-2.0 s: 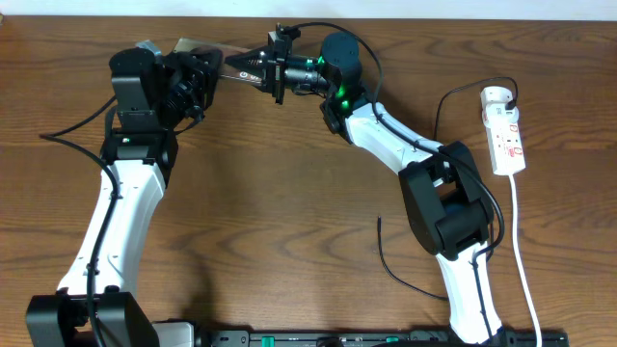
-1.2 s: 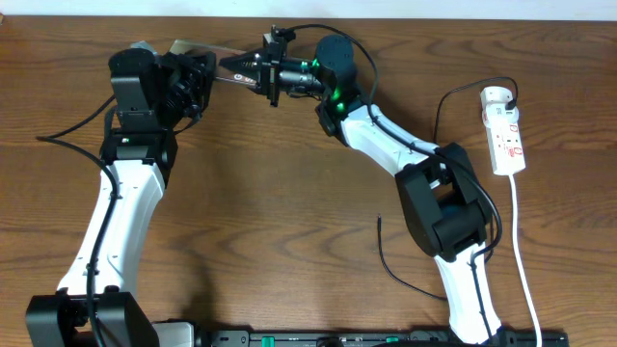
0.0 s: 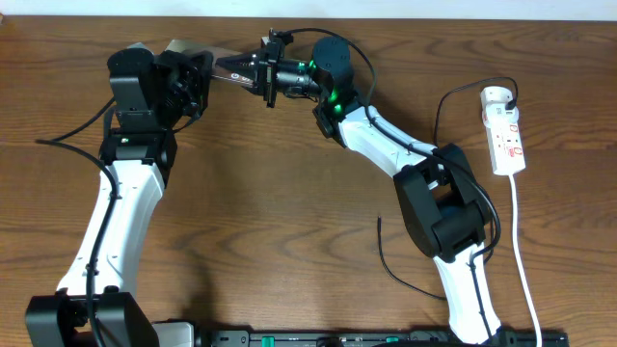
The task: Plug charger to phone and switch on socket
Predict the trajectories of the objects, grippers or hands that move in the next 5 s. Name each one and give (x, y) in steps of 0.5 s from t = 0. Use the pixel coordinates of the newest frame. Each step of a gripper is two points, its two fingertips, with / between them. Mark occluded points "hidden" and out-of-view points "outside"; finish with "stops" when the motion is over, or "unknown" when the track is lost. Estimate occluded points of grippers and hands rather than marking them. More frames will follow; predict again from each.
Galaxy smartphone: (209, 63) (209, 64) (210, 66) (210, 68) (213, 74) (211, 72) (204, 60) (203, 58) (216, 85) (229, 112) (247, 124)
robot's left gripper: (208, 58)/(208, 56) (208, 58)/(208, 56) (208, 58)/(208, 56) (208, 61)/(208, 59) (209, 67)/(209, 65) (204, 66)/(204, 64) (187, 42)/(186, 40) (211, 50)/(210, 49) (221, 67)/(220, 66) (234, 102)/(234, 101) (253, 117)/(253, 117)
robot's right gripper: (220, 66)/(220, 67) (220, 66)/(220, 67) (219, 64)/(220, 70) (218, 57)/(219, 79) (217, 46)/(219, 90) (224, 43)/(225, 86) (242, 47)/(248, 87) (300, 65)/(312, 95) (359, 90)/(398, 108) (380, 121)/(431, 122) (376, 160)/(425, 159)

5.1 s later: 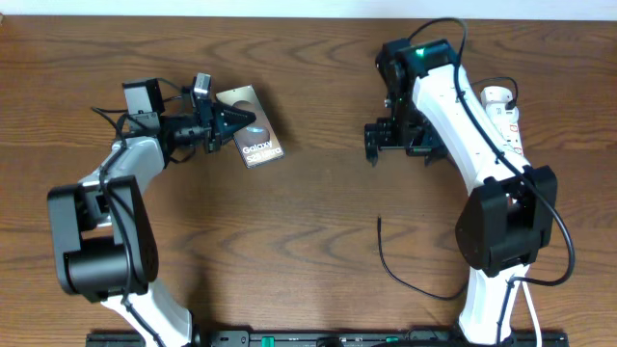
Galaxy smartphone: (250, 125) (238, 109) (228, 105) stops
robot's left gripper: (253, 116)/(253, 115) (238, 97)/(238, 96) (231, 96)/(231, 95) stops
robot's right gripper: (375, 165)/(423, 165) (357, 204)/(402, 201) (354, 219)/(399, 219) (358, 230)/(402, 231) (350, 234)/(393, 235) (344, 232)/(386, 234) (344, 234)/(381, 235) (345, 233)/(376, 235) (348, 229)/(371, 230) (349, 220)/(369, 221) (353, 218)/(365, 218)

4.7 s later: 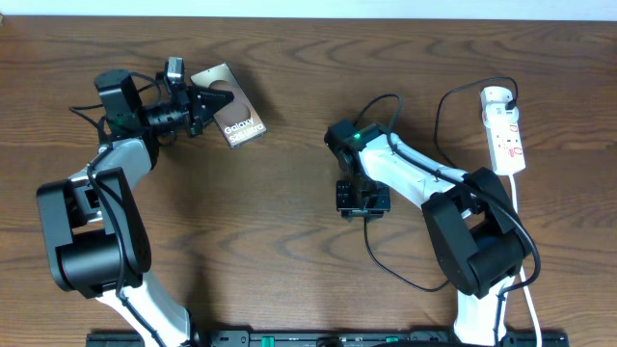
Galaxy smartphone: (228, 105) (228, 105) (228, 105) (228, 105) (228, 105) (228, 105) (228, 105) (228, 105) (228, 105) (228, 104) (223, 86)
black charger cable: (440, 197) (439, 196) (437, 195) (437, 195) (437, 195) (437, 195) (437, 195) (436, 193) (430, 185) (408, 160) (392, 154)
robot's left gripper: (231, 96)/(231, 95) (231, 96)/(231, 95) (231, 96)/(231, 95) (231, 96)/(231, 95) (231, 96)/(231, 95) (231, 96)/(231, 95) (231, 96)/(231, 95) (231, 96)/(231, 95) (231, 96)/(231, 95) (231, 94)/(230, 93) (225, 75)/(225, 75)
robot's right gripper: (352, 219)/(366, 219) (354, 216)/(363, 216) (355, 212)/(358, 212) (356, 211)/(356, 211) (349, 211)/(359, 212) (350, 215)/(362, 215) (356, 214)/(356, 214) (355, 213)/(355, 213) (342, 187)/(342, 187) (298, 150)/(298, 150) (287, 148)/(287, 148)

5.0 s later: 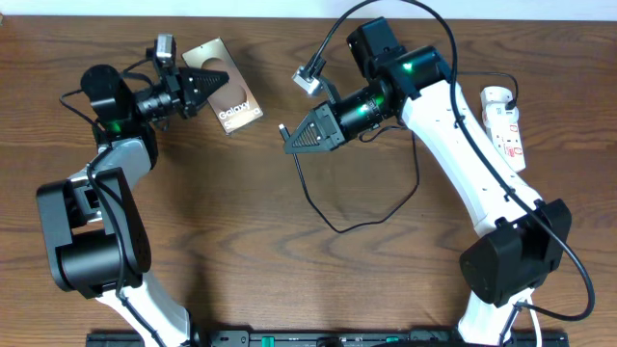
black charger cable: (392, 154) (386, 154) (381, 154) (380, 154) stops
robot's left gripper: (225, 75)/(225, 75) (225, 74)/(225, 74) (225, 73)/(224, 72) (224, 70)/(224, 70) (226, 70)/(226, 69) (228, 73)/(228, 73) (239, 75)/(239, 74) (239, 77)/(239, 77) (239, 78)/(239, 77) (231, 81)/(231, 80) (232, 80)/(232, 79)
robot's right gripper: (287, 148)/(287, 148) (277, 153)/(277, 153) (271, 146)/(271, 146) (268, 145)/(268, 145) (260, 153)/(260, 153) stops

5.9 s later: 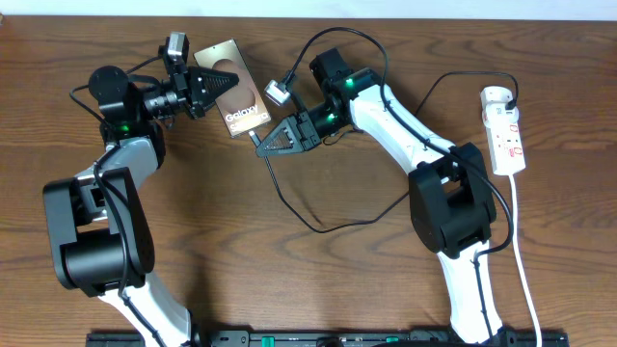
Galaxy smartphone: (232, 88) (232, 88) (232, 88) (232, 87) (231, 83) (230, 79) (229, 79) (231, 81) (238, 92) (232, 91) (220, 90)
robot's left gripper: (237, 78)/(236, 78) (237, 79)/(236, 78) (237, 79)/(236, 78) (237, 78)/(236, 78) (235, 73)/(235, 72) (234, 71)/(234, 71) (234, 70)/(234, 70) (237, 73)/(236, 73) (245, 82)/(245, 82) (245, 83)/(245, 82) (222, 80)/(222, 80)
robot's right gripper: (258, 151)/(258, 151) (259, 151)/(259, 151) (259, 151)/(259, 151) (261, 149)/(261, 149) (259, 142)/(259, 142) (258, 139)/(258, 139) (257, 137)/(257, 137) stops

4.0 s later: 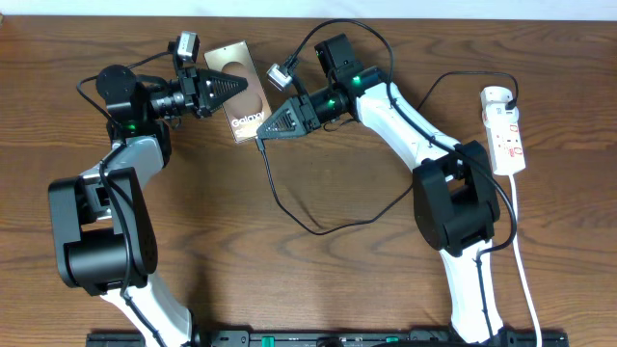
Galaxy smartphone: (238, 92) (232, 91) (220, 90) (199, 89) (203, 117) (204, 148) (203, 169) (203, 171) (208, 173) (212, 174) (213, 175)
black charger cable: (375, 156) (373, 156) (368, 154) (361, 150) (366, 161) (370, 173) (371, 182) (371, 184) stops
robot's left gripper: (245, 82)/(245, 82) (245, 83)/(245, 82) (222, 80)/(222, 80) (199, 80)/(199, 79) (205, 107)/(205, 106) (207, 152)/(207, 151) (201, 165)/(202, 164) (200, 170)/(203, 166) (197, 175)/(205, 163) (195, 182)/(208, 163) (193, 186)/(208, 164)
robot's right gripper: (259, 133)/(258, 135) (259, 133)/(258, 136) (259, 133)/(258, 136) (259, 133)/(258, 136) (268, 125)/(266, 128) stops

